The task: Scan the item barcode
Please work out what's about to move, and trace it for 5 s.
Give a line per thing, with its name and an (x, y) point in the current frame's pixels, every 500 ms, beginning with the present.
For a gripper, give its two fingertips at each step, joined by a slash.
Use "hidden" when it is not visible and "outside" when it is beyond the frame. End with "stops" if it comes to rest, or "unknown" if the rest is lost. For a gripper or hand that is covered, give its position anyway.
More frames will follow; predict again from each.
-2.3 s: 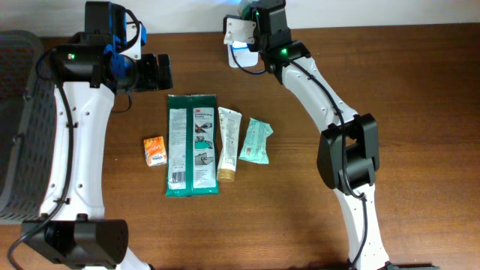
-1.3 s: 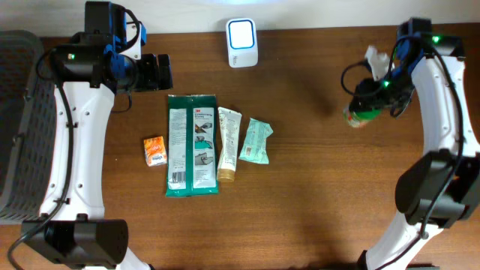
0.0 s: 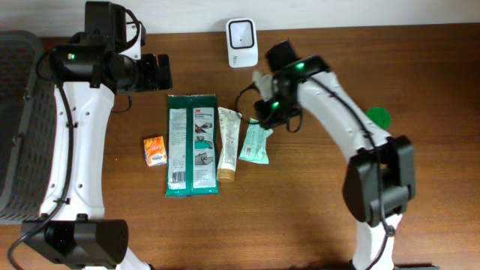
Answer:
mint green wipes packet: (256, 141) (263, 138) (261, 140) (265, 140) (268, 141) (268, 141) (272, 141) (279, 116) (280, 56) (272, 16) (250, 9)
robot's right gripper: (262, 125)/(262, 124) (268, 131)/(268, 131) (242, 109)/(242, 109) (243, 126)/(243, 126) (291, 112)/(300, 113) (282, 127)/(297, 129) (268, 135)/(272, 136) (313, 95)/(313, 95) (343, 70)/(343, 70) (262, 0)/(262, 0) (245, 6)/(245, 5)

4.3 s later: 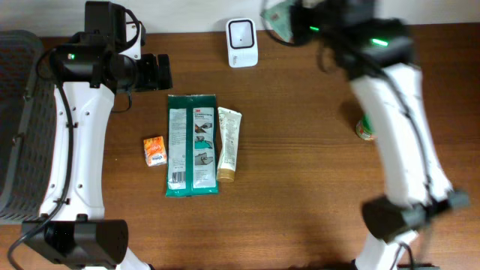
small jar with green lid: (374, 124) (374, 124) (374, 124) (374, 124) (380, 125) (385, 125) (390, 126) stops
mint green wipes packet: (281, 19) (259, 12) (243, 6) hidden hidden hidden (371, 134) (359, 140) stops
white tube with gold cap: (229, 144) (229, 144) (229, 144) (229, 144) (229, 144) (229, 144) (229, 144) (229, 144) (222, 146) (216, 148) (213, 149)
robot's right gripper: (297, 4)/(297, 3) outside (244, 7)/(244, 6) (247, 6)/(247, 6) (327, 47)/(327, 47) (353, 116)/(353, 116) (375, 118)/(377, 118) (360, 120)/(382, 122) (235, 119)/(236, 119) (226, 136)/(226, 136) (224, 132)/(224, 132)

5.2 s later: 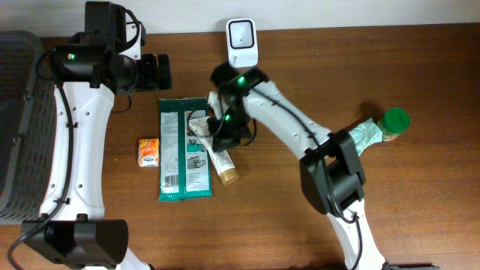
white tube with gold cap: (214, 149) (233, 134) (238, 129) (240, 120) stops
robot's right gripper: (214, 152)/(214, 152) (257, 154)/(257, 154) (250, 108)/(250, 108) (240, 140)/(240, 140) (269, 120)/(269, 120) (268, 102)/(269, 102) (270, 94)/(280, 95) (238, 107)/(264, 121) (228, 115)/(247, 126) (260, 130)/(277, 136) (234, 113)/(248, 119)

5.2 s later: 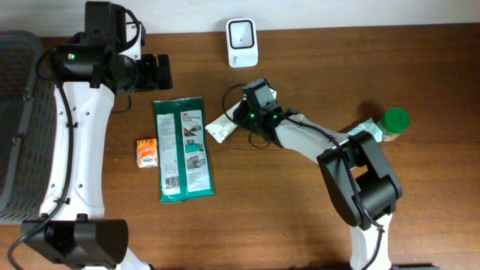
white tube with gold cap: (239, 117) (245, 137) (246, 142) (250, 137) (256, 130) (256, 97) (257, 65) (258, 32) (274, 46) (290, 60) (311, 84)
robot's right gripper: (235, 113)/(246, 118) (243, 133)/(243, 133) (257, 134)/(269, 132) (243, 151)/(254, 149) (256, 139)/(256, 139) (293, 99)/(293, 99) (298, 96)/(298, 96) (258, 34)/(259, 34) (266, 45)/(266, 45) (270, 51)/(270, 50) (308, 98)/(308, 98)

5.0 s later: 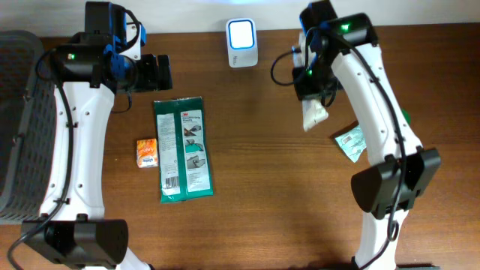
small jar with green lid: (393, 124) hidden hidden (411, 121) stops
mint green wipes packet: (359, 140) (368, 142) (389, 145) stops
white tube with gold cap: (311, 84) (349, 131) (363, 133) (347, 133) stops
green 3M flat package: (183, 150) (183, 150) (183, 150) (183, 150) (183, 150) (212, 140) (224, 136) (224, 136) (224, 136) (224, 136) (203, 151)
robot's left gripper: (129, 83)/(171, 76) (129, 83)/(171, 76) (129, 83)/(171, 76) (129, 83)/(171, 76) (129, 83)/(171, 76) (130, 82)/(173, 76) (180, 110)/(180, 110) (224, 115)/(224, 115) (212, 143)/(212, 143) (229, 116)/(229, 116) (195, 136)/(195, 136)
robot's right gripper: (308, 98)/(308, 98) (349, 140)/(349, 140) (328, 118)/(361, 123) (218, 122)/(241, 119) (195, 146)/(216, 138) (243, 130)/(266, 124) (248, 125)/(263, 125) (252, 130)/(267, 131) (250, 124)/(264, 124) (250, 129)/(264, 130) (254, 132)/(269, 133)

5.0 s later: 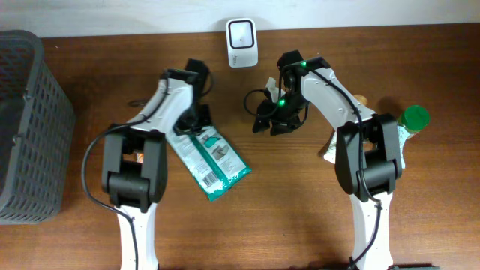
green 3M flat package: (203, 151) (198, 153) (198, 151) (196, 149) (211, 138) (216, 134) (214, 135) (215, 137) (219, 142) stops
robot's left gripper: (195, 136)/(195, 136) (189, 139)/(189, 139) (157, 113)/(162, 110) (156, 100)/(161, 99) (166, 104)/(172, 103) (181, 94)/(184, 94) (185, 121)/(186, 121) (195, 145)/(195, 145) (214, 154)/(214, 154) (190, 127)/(190, 127) (175, 126)/(176, 126)
robot's right gripper: (254, 132)/(269, 133) (228, 161)/(240, 159) (213, 164)/(213, 164) (226, 162)/(226, 162) (246, 111)/(247, 111) (252, 132)/(263, 131) (251, 152)/(262, 152) (237, 123)/(247, 124) (252, 99)/(263, 103) (273, 118)/(274, 118) (244, 108)/(245, 108)

